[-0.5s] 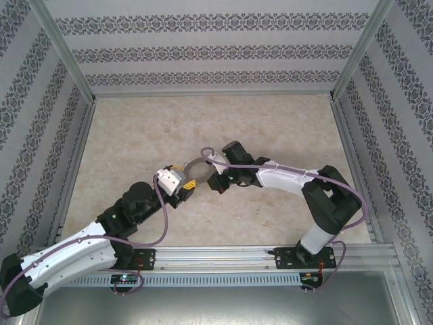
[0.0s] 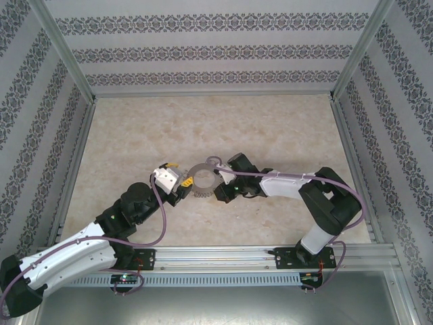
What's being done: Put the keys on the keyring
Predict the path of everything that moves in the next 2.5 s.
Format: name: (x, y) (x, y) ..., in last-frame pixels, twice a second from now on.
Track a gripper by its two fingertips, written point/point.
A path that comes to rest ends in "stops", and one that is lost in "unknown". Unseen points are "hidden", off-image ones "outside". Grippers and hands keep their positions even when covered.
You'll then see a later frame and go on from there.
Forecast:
robot's left gripper: (178, 166)/(191, 177) (177, 158)/(199, 173) (131, 148)/(156, 147) (124, 151)/(149, 151) (130, 157)/(153, 158) (130, 151)/(153, 152)
robot's right gripper: (215, 195)/(216, 194) (221, 176)/(239, 164) (274, 145)/(298, 144) (277, 148)/(300, 146) stops

